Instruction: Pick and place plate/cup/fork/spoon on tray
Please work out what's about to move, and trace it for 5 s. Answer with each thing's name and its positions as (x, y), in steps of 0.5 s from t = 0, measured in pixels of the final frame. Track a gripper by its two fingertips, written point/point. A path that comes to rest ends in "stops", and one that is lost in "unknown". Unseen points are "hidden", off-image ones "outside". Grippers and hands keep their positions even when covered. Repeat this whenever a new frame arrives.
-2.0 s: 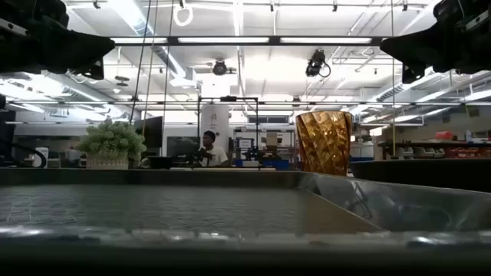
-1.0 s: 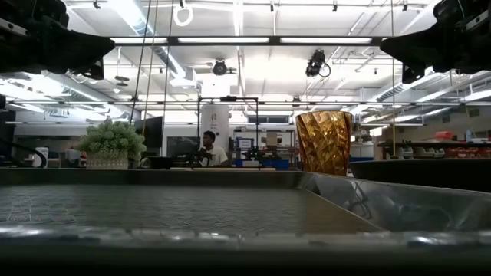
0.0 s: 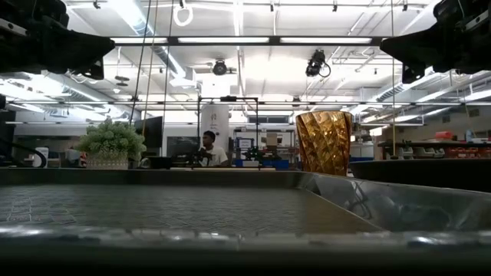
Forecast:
left gripper: (114, 42)/(114, 46) (114, 42)/(114, 46) (114, 42)/(114, 46) (123, 31)/(122, 35) (139, 22)/(138, 27) (178, 36)/(177, 41) (240, 48)/(239, 52) (293, 72)/(291, 76) (319, 84)/(315, 88) (321, 91)/(318, 93) (315, 106)/(315, 107)

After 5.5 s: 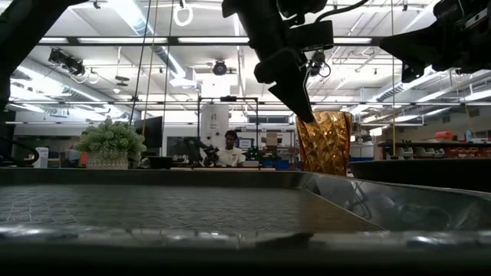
amber textured cup: (324, 144) (312, 130) (308, 101) (282, 122) (281, 134) (282, 138) stops
left gripper: (309, 121)/(313, 120) (306, 102)/(310, 101) (305, 65)/(309, 64) (281, 81)/(286, 80) (284, 93)/(290, 92) (280, 88)/(286, 86) (255, 76)/(260, 75) (235, 79)/(239, 79) (225, 85)/(229, 84) (252, 62)/(257, 60) (345, 64)/(352, 60)

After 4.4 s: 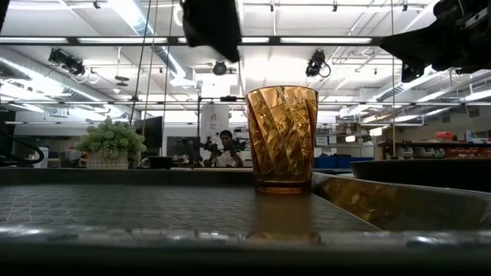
amber textured cup: (282, 138) (282, 138) (282, 138) (282, 138) (282, 138) (281, 138) (253, 138) stops
black round plate: (456, 179) (456, 179) (456, 179) (456, 179) (456, 179) (456, 179) (445, 176) (426, 97) (344, 69) (220, 75) (178, 107)
dark rectangular tray: (234, 217) (234, 217) (234, 217) (234, 217) (234, 217) (232, 216) (192, 219) stops
left gripper: (233, 61)/(238, 60) (327, 63)/(333, 60) (425, 74)/(432, 70) (465, 113)/(474, 107) (488, 197)/(489, 184) (433, 191)/(445, 182) (422, 202)/(446, 180) (449, 115)/(467, 95) (370, 54)/(387, 41) (218, 9)/(240, 7) outside

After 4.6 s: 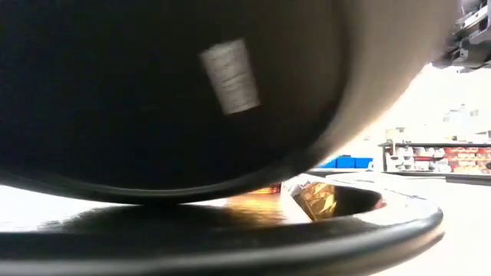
black round plate: (196, 77) (173, 115) (151, 153) (138, 176) stops
left gripper: (188, 0)/(211, 0) outside outside outside (141, 45)/(157, 47) (67, 69)/(86, 66) (33, 103)/(46, 99) (12, 139)/(17, 136) (0, 165)/(0, 161) (0, 173)/(0, 170) (0, 182)/(0, 178)

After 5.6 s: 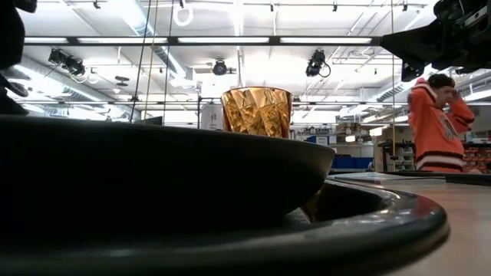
amber textured cup: (257, 140) (261, 137) (271, 137) (276, 136) hidden hidden hidden hidden hidden hidden hidden
black round plate: (138, 176) (149, 179) (184, 177) (215, 172) (239, 168) (245, 167) stops
dark rectangular tray: (195, 222) (217, 227) (236, 229) (245, 230) hidden hidden hidden hidden hidden hidden hidden
left gripper: (0, 184)/(0, 180) (0, 183)/(0, 179) (0, 180)/(4, 176) (0, 180)/(11, 176) (19, 173)/(30, 169) (31, 146)/(42, 142) (100, 132)/(112, 130) (170, 118)/(182, 117) (210, 133)/(222, 133) (220, 152)/(231, 152) (218, 160)/(227, 160)

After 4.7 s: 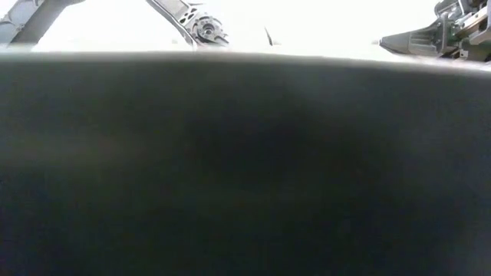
left gripper: (219, 159)/(230, 159) (217, 162)/(225, 162) (215, 164)/(221, 164) (217, 154)/(221, 154) (221, 134)/(225, 134) (179, 117)/(183, 117) (99, 109)/(104, 108) (53, 122)/(59, 121) (32, 147)/(39, 145) (11, 172)/(19, 170) (8, 176)/(23, 172)

